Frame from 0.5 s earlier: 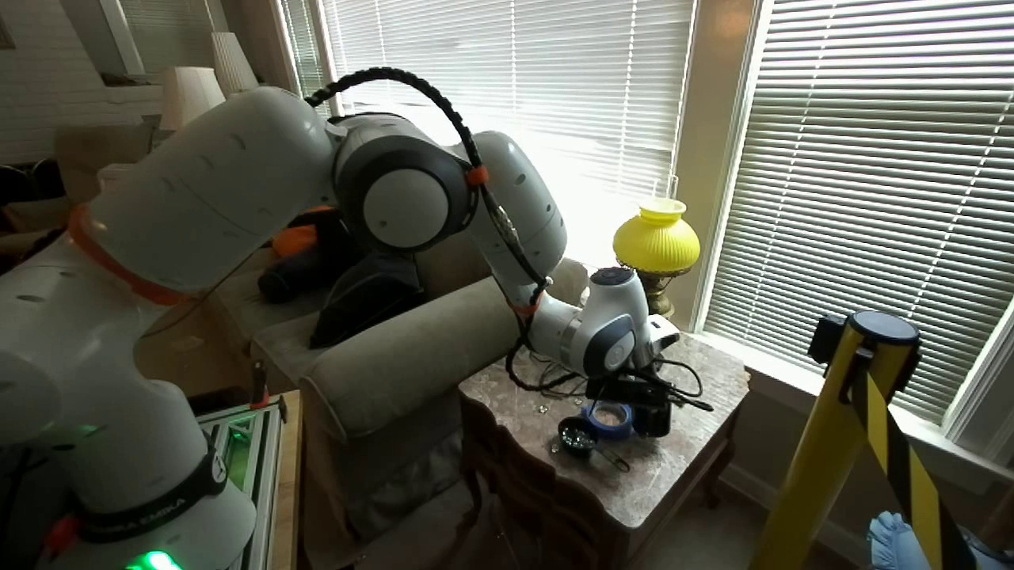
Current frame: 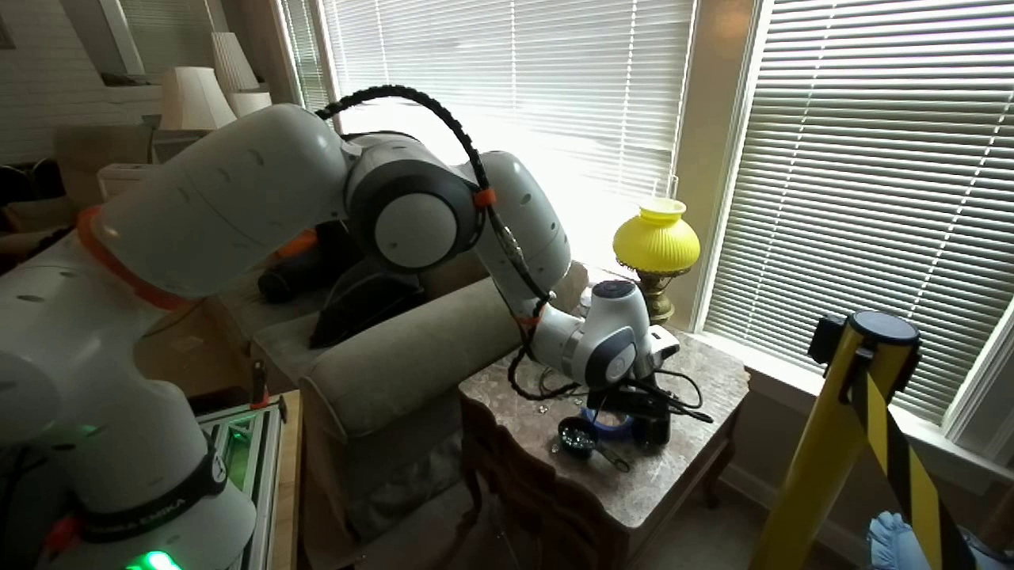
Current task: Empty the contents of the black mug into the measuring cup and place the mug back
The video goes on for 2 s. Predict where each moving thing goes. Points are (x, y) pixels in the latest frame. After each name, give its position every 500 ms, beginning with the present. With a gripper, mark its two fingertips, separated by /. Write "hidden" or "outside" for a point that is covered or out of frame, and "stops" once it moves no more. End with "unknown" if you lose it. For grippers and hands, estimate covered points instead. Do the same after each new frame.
gripper: (649, 426)/(640, 424) (649, 429)/(640, 427) (657, 431)/(628, 428) (633, 399)/(589, 395) (571, 345)/(525, 327)

